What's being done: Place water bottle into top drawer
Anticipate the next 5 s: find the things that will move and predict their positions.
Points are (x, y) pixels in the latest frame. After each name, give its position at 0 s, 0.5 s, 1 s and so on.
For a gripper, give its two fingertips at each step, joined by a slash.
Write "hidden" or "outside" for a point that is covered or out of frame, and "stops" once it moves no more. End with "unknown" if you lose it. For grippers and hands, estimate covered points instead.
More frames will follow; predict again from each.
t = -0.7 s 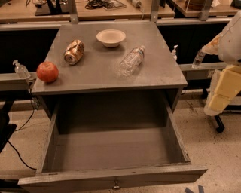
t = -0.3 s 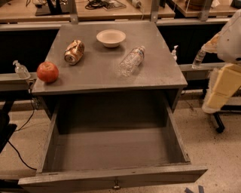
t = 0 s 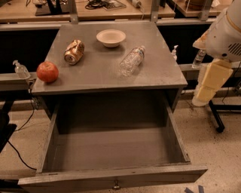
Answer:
clear plastic water bottle: (131, 61) (131, 61) (131, 61) (131, 61) (131, 61) (131, 61) (131, 61) (131, 60) (132, 55) (135, 51) (139, 54)
robot gripper with yellow fingers: (197, 103)/(194, 45) (173, 87)/(177, 39) (151, 74)/(166, 36) (138, 68)/(163, 40) (120, 60)/(160, 47) (115, 57)/(155, 51) (115, 61)/(148, 57) (120, 67)/(141, 63) (125, 65)/(140, 59) (132, 65)/(144, 53) (138, 68)/(148, 53)

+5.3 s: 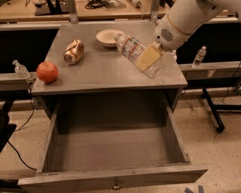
clear plastic water bottle: (140, 55) (132, 78) (129, 91) (129, 101) (129, 119) (127, 133) (126, 144) (125, 143) (125, 142) (125, 140) (125, 138)
robot gripper with yellow fingers: (139, 70)/(149, 54) (137, 94)/(144, 75) (138, 107)/(142, 86) (138, 116)/(141, 95) (140, 133)/(139, 114) (139, 146)/(136, 126) (138, 155)/(134, 134) (137, 155)/(133, 134) (136, 154)/(132, 132) (138, 155)/(133, 125) (141, 156)/(134, 117)

